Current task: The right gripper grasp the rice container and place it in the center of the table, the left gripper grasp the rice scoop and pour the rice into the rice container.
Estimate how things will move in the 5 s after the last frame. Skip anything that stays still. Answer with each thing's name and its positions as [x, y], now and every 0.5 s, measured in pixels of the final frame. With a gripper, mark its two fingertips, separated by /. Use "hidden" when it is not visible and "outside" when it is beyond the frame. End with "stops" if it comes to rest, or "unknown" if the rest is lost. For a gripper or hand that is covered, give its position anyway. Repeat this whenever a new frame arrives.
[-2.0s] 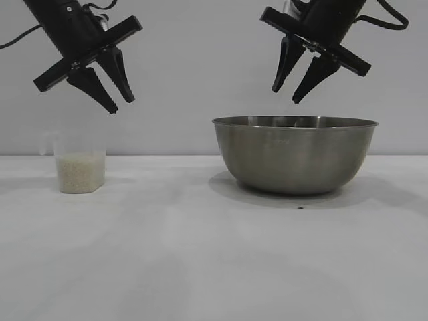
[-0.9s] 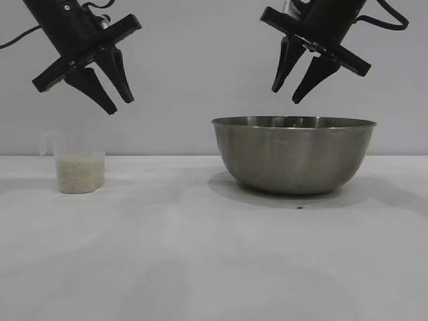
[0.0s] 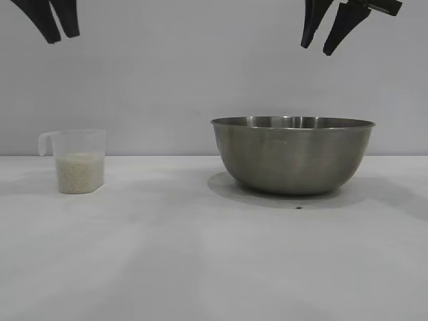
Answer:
stainless steel bowl: [294, 155] [294, 155] [294, 155] [294, 155] [294, 155] [293, 155] [288, 153] [287, 152] [289, 145] [263, 131] [232, 136]
left gripper: [54, 42]/[74, 36] [22, 27]/[43, 25] [0, 15]/[16, 13] outside outside outside outside outside outside outside outside
right gripper: [304, 47]/[327, 54] [342, 76]/[367, 79] [351, 88]/[378, 89] [350, 111]/[383, 112] [347, 134]/[380, 136] [343, 148]/[372, 151] [354, 147]/[360, 148] [353, 145]/[359, 146] [357, 126]/[364, 127] [333, 115]/[340, 117] [304, 120]/[311, 122]

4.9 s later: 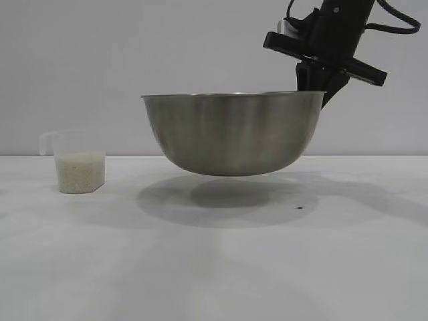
stainless steel bowl: [233, 132] [229, 147] [228, 157] [227, 162] stops
right gripper: [306, 116]/[312, 118] [300, 132]/[307, 134] [299, 143]/[306, 145] [291, 145]/[307, 150] [281, 138]/[316, 148] [298, 115]/[339, 123] [328, 101]/[368, 101] [373, 88]/[418, 86] [394, 75]/[427, 74] [401, 41]/[427, 41] outside

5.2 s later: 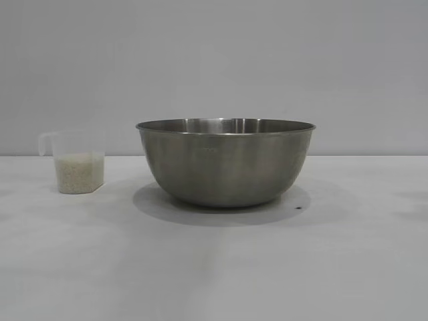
left gripper: outside outside outside outside outside outside outside outside [0, 29]/[9, 30] [0, 69]/[17, 70] [2, 83]/[22, 82]

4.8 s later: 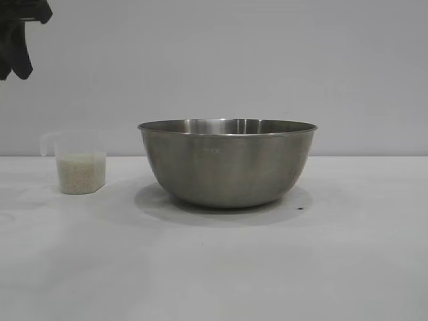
left gripper: [3, 79]/[25, 78] [1, 93]/[16, 92] [0, 96]/[5, 95] outside outside outside [1, 148]/[16, 148] [18, 157]/[43, 157] [28, 160]/[53, 160] [33, 153]/[58, 153] [36, 149]/[60, 149]

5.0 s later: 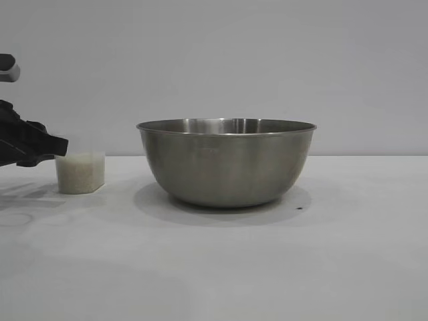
clear plastic rice scoop: [78, 161] [82, 161] [83, 160] [85, 160] [85, 160] [85, 160] [85, 160] [84, 160] [80, 160] [78, 156] [74, 136]
left gripper: [36, 149]/[60, 149] [41, 161]/[65, 161] [44, 162]/[68, 162] [46, 159]/[70, 159] [47, 159]/[70, 159] [42, 164]/[66, 164] [42, 160]/[66, 160] [44, 150]/[66, 150] [49, 145]/[61, 145] [53, 140]/[58, 140] [50, 118]/[56, 118]

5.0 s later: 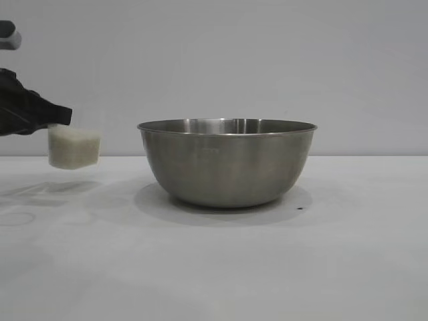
clear plastic rice scoop: [74, 136] [88, 82] [116, 41] [166, 52] [203, 70] [206, 86] [208, 92] [210, 85] [212, 83] [217, 80] [217, 78]
left gripper: [50, 118]/[56, 118] [59, 64]/[64, 64] [85, 23]/[90, 23] [143, 32]/[148, 32] [183, 50]/[188, 50] [192, 61]/[197, 59] [198, 65]/[202, 61] [202, 54]/[206, 49] [211, 51]/[214, 45] [222, 50]/[224, 44] [227, 51]/[229, 44]

